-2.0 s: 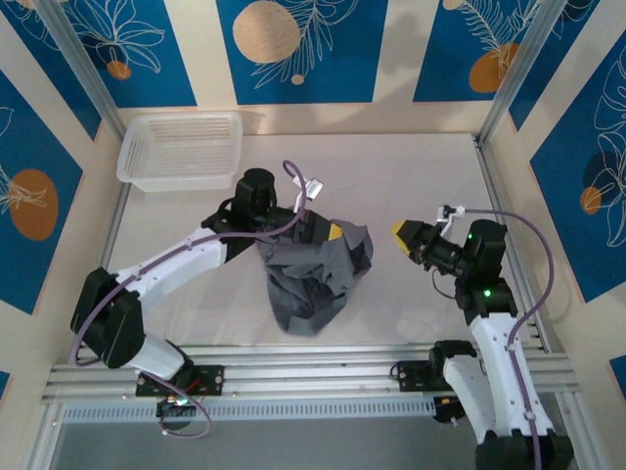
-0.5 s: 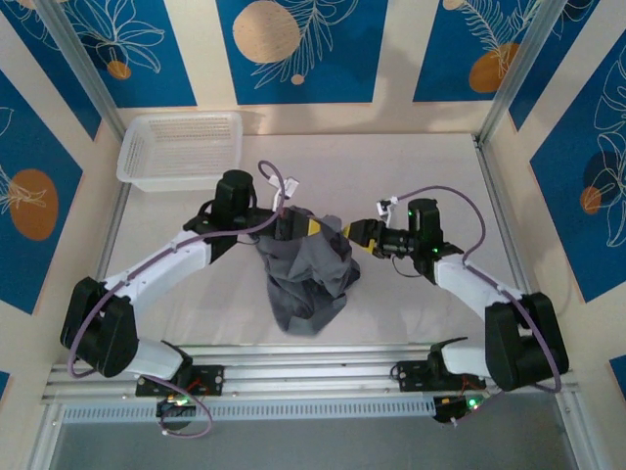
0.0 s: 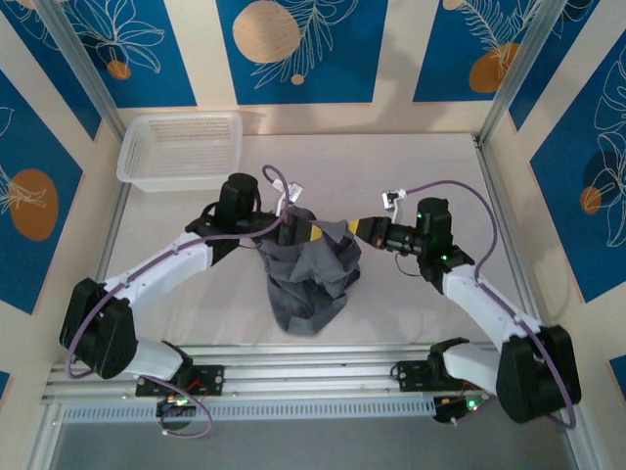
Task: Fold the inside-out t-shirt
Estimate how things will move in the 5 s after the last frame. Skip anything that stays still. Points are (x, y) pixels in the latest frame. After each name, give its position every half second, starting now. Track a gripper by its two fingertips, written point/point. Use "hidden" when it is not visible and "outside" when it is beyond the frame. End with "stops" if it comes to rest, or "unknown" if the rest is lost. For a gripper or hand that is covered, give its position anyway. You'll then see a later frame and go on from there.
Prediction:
robot's left gripper: (321, 233)/(321, 234) (302, 228)/(310, 230) (320, 229)/(337, 243) (322, 233)/(323, 233) (324, 193)/(325, 193) (327, 201)/(328, 201) (327, 202)/(328, 202) (323, 204)/(323, 204) stops
robot's right gripper: (350, 226)/(350, 226) (362, 223)/(362, 223) (356, 229)/(357, 229) (363, 229)/(363, 229) (364, 239)/(366, 240) (310, 232)/(331, 225) (332, 212)/(351, 212) (355, 234)/(370, 239) (349, 264)/(365, 271) (329, 215)/(349, 217) (320, 216)/(343, 216)

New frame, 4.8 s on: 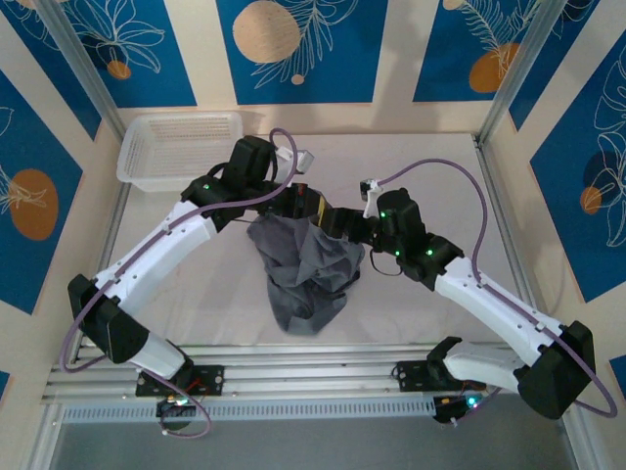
gray t-shirt: (306, 259) (306, 259) (306, 259) (306, 259) (307, 259) (307, 260) (307, 262) (308, 265) (323, 275) stops
robot's left gripper: (324, 207)/(324, 207) (325, 208)/(325, 208) (325, 208)/(325, 208) (325, 209)/(326, 209) (326, 209)/(326, 209) (326, 211)/(326, 211) (329, 213)/(330, 213) (350, 228)/(350, 228) (376, 265)/(384, 270) (351, 244)/(359, 252) (344, 252)/(353, 259)
robot's right gripper: (322, 215)/(345, 216) (316, 224)/(329, 217) (320, 222)/(338, 218) (352, 218)/(370, 221) (333, 222)/(354, 226) (358, 242)/(372, 254) (353, 277)/(353, 277) (356, 271)/(364, 269) (405, 256)/(424, 264) (408, 268)/(425, 284) (394, 275)/(410, 289)

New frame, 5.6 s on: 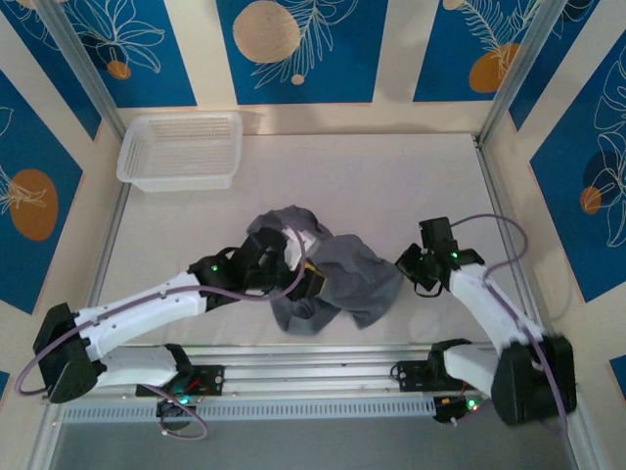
gray t-shirt: (322, 269) (345, 249) (368, 229) (380, 224) (351, 268) (345, 273) (344, 273) (346, 268) (350, 220) (358, 190) (368, 191)
robot's left gripper: (313, 270)/(324, 279) (279, 327)/(300, 341) (238, 196)/(238, 196) (198, 168)/(199, 168) (255, 198)/(267, 197) (288, 258)/(298, 261) (286, 274)/(295, 278) (271, 258)/(271, 258) (201, 139)/(201, 139) (168, 84)/(168, 84) (163, 100)/(164, 100)
robot's right gripper: (404, 268)/(404, 268) (410, 226)/(411, 226) (497, 140)/(498, 141) (578, 110)/(578, 110) (466, 184)/(467, 184) (444, 208)/(444, 208) (442, 212)/(442, 212) (443, 214)/(444, 215) (531, 124)/(531, 125) outside outside

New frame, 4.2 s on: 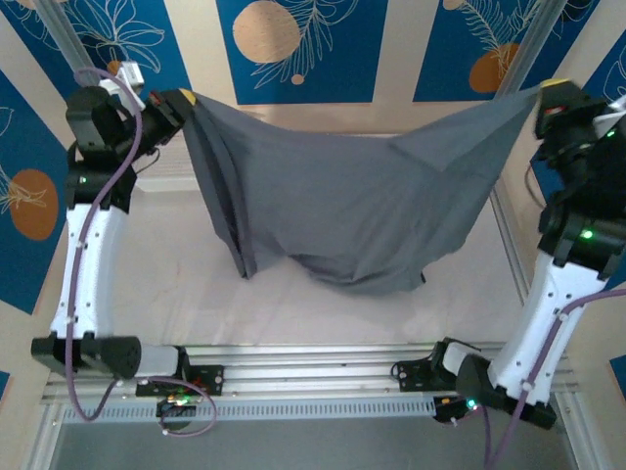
gray t-shirt: (352, 190) (362, 190) (366, 208) (345, 295) (345, 295) (345, 295) (345, 295) (348, 217) (374, 172) (358, 205) (341, 183)
robot's left gripper: (191, 96)/(191, 96) (137, 88)/(137, 88) (224, 156)/(224, 156) (255, 233)/(256, 232) (253, 229)/(263, 229) (255, 240)/(264, 240) (251, 244)/(257, 244) (243, 163)/(244, 163) (139, 73)/(139, 73) (90, 93)/(90, 93) (141, 68)/(141, 68)
robot's right gripper: (550, 83)/(550, 83) outside (538, 62)/(538, 62) (435, 203)/(436, 203) (436, 201)/(436, 201) (433, 201)/(434, 202) (430, 202)/(430, 202) (480, 121)/(480, 122) outside outside (610, 4)/(611, 4)

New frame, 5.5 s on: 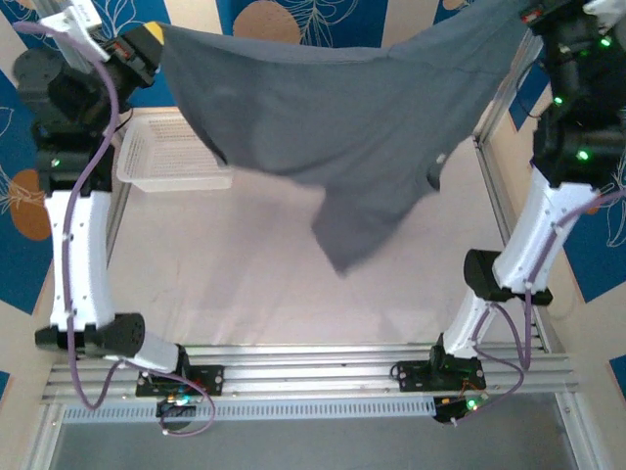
gray t-shirt: (346, 116) (372, 153) (359, 186) (353, 218) (353, 236) (349, 235) stops
robot's left gripper: (156, 27)/(156, 27) (237, 130)/(237, 130) (270, 244)/(271, 244) (217, 242)/(233, 243) (249, 195)/(269, 198) (276, 213)/(276, 213) (273, 193)/(279, 192) (254, 194)/(269, 191) (230, 245)/(249, 240) (204, 294)/(222, 284) (210, 289)/(222, 280)
robot's right gripper: outside (489, 85)/(489, 85) (445, 232)/(445, 232) (499, 252)/(500, 265) (466, 183)/(473, 197) (412, 248)/(413, 248) (408, 264)/(409, 264) (450, 266)/(456, 279) (432, 284)/(433, 284) (446, 267)/(447, 267) (439, 276)/(439, 276)

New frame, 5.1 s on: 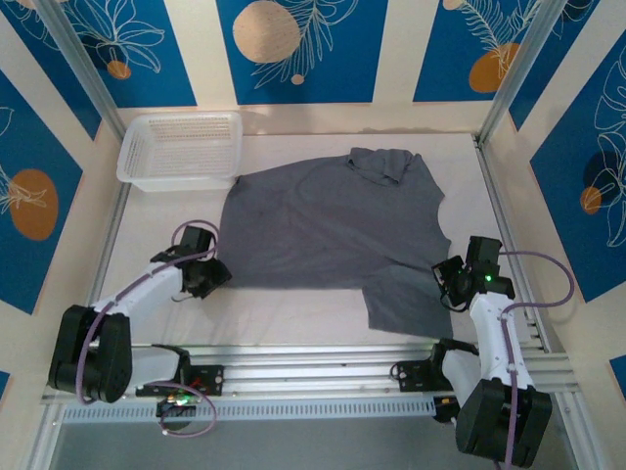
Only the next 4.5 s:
gray t-shirt: (348, 234) (348, 236) (351, 235) (356, 228) (352, 220) (348, 226) (344, 243) (340, 259) stops
robot's left gripper: (213, 286)/(224, 278) (220, 283)/(221, 282) (215, 277)/(215, 277) (212, 226)/(212, 226) (214, 228)/(215, 227) (228, 222)/(237, 216) (247, 236)/(248, 235) (234, 282)/(240, 279) (215, 269)/(230, 261) (210, 271)/(226, 264)
robot's right gripper: (439, 276)/(439, 276) (440, 276)/(440, 276) (444, 284)/(444, 284) (449, 248)/(449, 248) (446, 234)/(447, 235) (418, 222)/(424, 229) (406, 250)/(407, 251) (413, 285)/(419, 291) (424, 302)/(433, 317) (415, 296)/(415, 296)

